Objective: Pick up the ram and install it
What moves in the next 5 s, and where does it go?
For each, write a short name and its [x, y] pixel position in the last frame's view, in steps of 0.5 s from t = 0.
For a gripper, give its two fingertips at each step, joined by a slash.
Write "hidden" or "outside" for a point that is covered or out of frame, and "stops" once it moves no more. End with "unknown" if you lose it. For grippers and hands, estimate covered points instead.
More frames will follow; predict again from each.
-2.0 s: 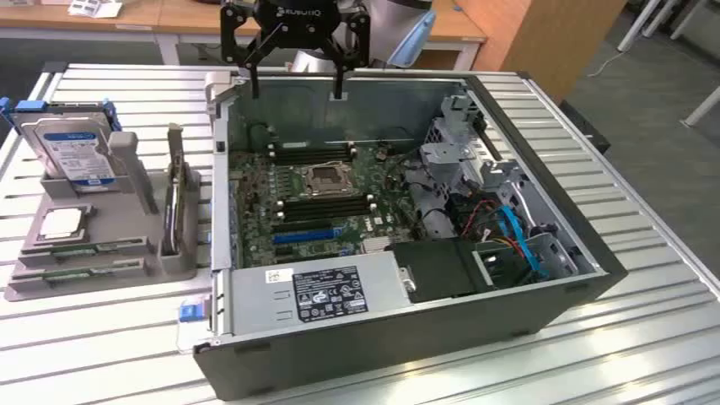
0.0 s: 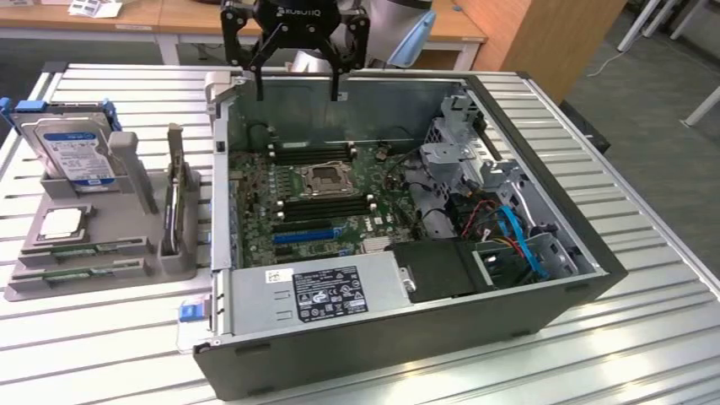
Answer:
gripper: [320, 94]/[252, 93] [313, 98]/[260, 97] [306, 100]/[268, 100] [289, 102]/[260, 101] [270, 103]/[239, 103] [250, 104]/[218, 104] [229, 106]/[197, 105] [208, 107]/[175, 107] [186, 108]/[152, 108] [164, 109]/[129, 109] [141, 111]/[105, 111]

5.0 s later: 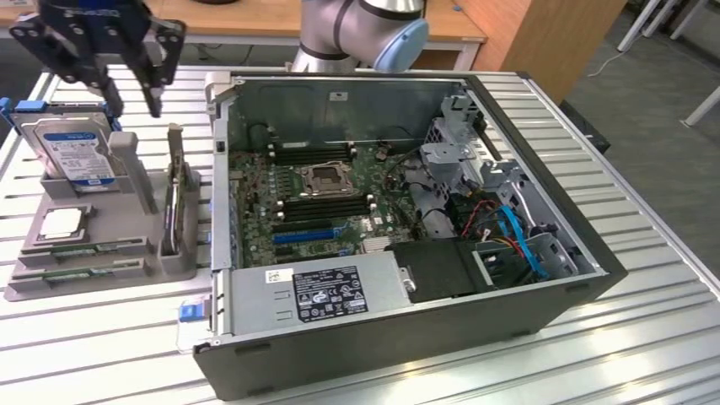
gripper: [141, 111]/[105, 111] [117, 113]/[81, 112] [93, 114]/[55, 114] [67, 115]/[29, 115] [56, 116]/[17, 116] [56, 116]/[17, 116] [56, 116]/[17, 116] [56, 116]/[16, 116] stops

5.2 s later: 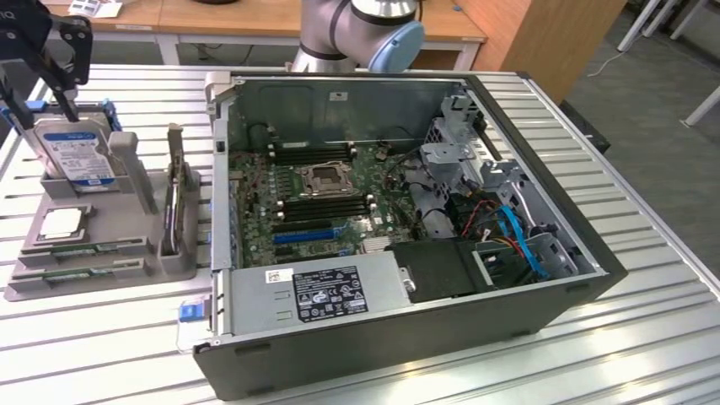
gripper: [56, 116]/[14, 122] [52, 117]/[10, 123] [50, 118]/[9, 126] [51, 120]/[10, 130] [51, 123]/[12, 135] [51, 126]/[14, 140] [52, 130]/[16, 144] [52, 133]/[19, 149] [52, 136]/[21, 153] [52, 139]/[24, 157] [52, 142]/[26, 161]

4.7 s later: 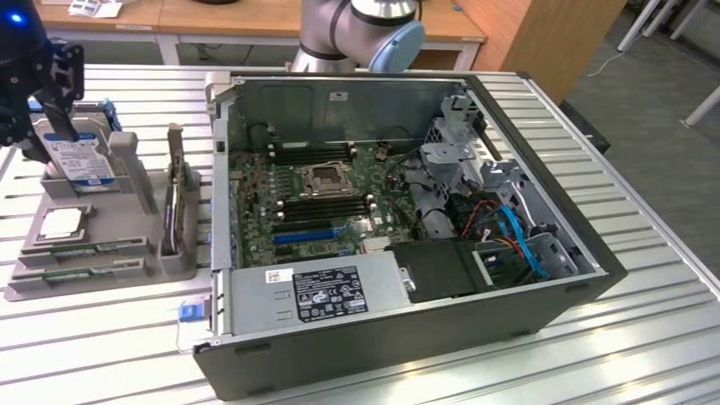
gripper: [52, 140]/[25, 159] [52, 143]/[28, 163] [52, 147]/[31, 167] [52, 150]/[34, 171] [52, 154]/[38, 175] [52, 159]/[42, 180] [52, 161]/[45, 182] [50, 162]/[46, 183] [49, 163]/[47, 183] [47, 168]/[45, 189] [45, 175]/[42, 197]

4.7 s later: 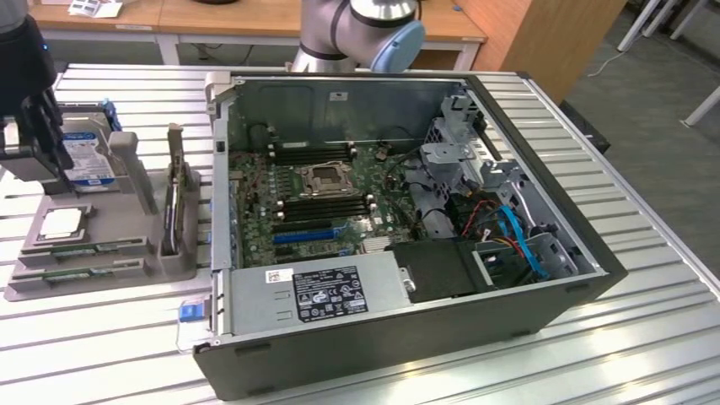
gripper: [46, 171]/[43, 193] [45, 176]/[41, 198] [45, 180]/[40, 202] [45, 189]/[39, 212] [47, 198]/[41, 222] [49, 207]/[43, 231] [52, 216]/[45, 241] [55, 223]/[48, 247] [58, 229]/[50, 254] [60, 235]/[52, 260] [61, 241]/[54, 265]

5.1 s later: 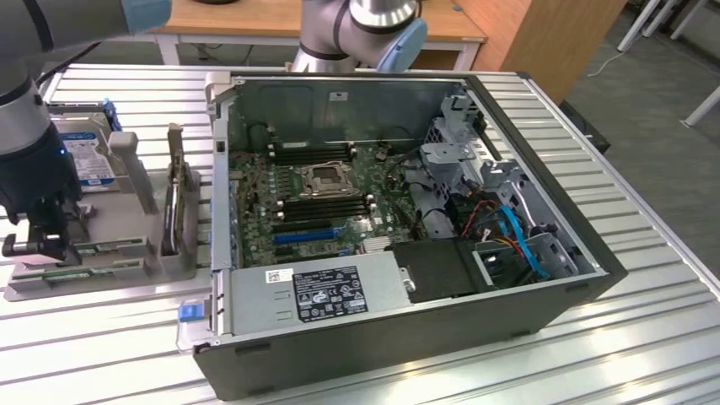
gripper: [62, 242]/[54, 266] [64, 247]/[57, 271] [66, 252]/[59, 276] [68, 257]/[62, 282] [71, 262]/[65, 286] [74, 265]/[67, 289] [74, 265]/[68, 290] [74, 266]/[68, 290] [74, 267]/[68, 291] [74, 268]/[69, 290] [73, 274]/[70, 284]

